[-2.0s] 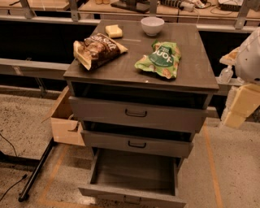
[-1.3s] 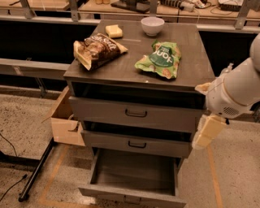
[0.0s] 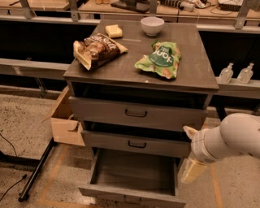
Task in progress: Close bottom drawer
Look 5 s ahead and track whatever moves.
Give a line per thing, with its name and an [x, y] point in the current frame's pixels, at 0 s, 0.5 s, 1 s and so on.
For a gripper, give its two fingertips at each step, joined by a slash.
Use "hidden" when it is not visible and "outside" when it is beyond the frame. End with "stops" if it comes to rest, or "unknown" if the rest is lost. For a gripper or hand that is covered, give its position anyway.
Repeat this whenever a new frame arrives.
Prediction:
robot gripper: [184, 127]/[184, 182] [180, 135]/[178, 187] [176, 143]/[171, 193] [170, 152]/[168, 198] [167, 157]/[167, 202] [167, 159]/[166, 203] [164, 165]/[163, 196] [160, 175]/[159, 189] [160, 183]/[159, 192] [160, 190]/[159, 195] [160, 196]/[158, 201]

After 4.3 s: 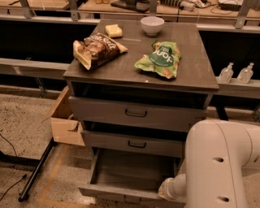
gray drawer with black handle: [133, 179] [133, 179] [133, 179] [133, 179] [133, 179] [133, 176] [134, 172] [134, 168] [134, 166] [135, 163] [135, 161]
robot gripper: [160, 188]/[159, 193] [160, 194]/[158, 199] [159, 198]/[158, 203] [160, 200]/[158, 205] [159, 200]/[157, 205] [156, 197]/[154, 201] [151, 190]/[150, 194] [146, 183]/[145, 186] [144, 177]/[143, 181] [144, 172]/[143, 175] [144, 167]/[143, 171]

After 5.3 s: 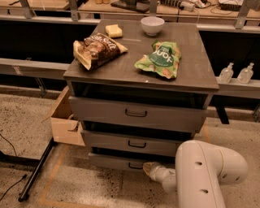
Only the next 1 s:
robot gripper: [144, 164]/[143, 168] [146, 165]/[145, 169] [150, 170]/[149, 173]

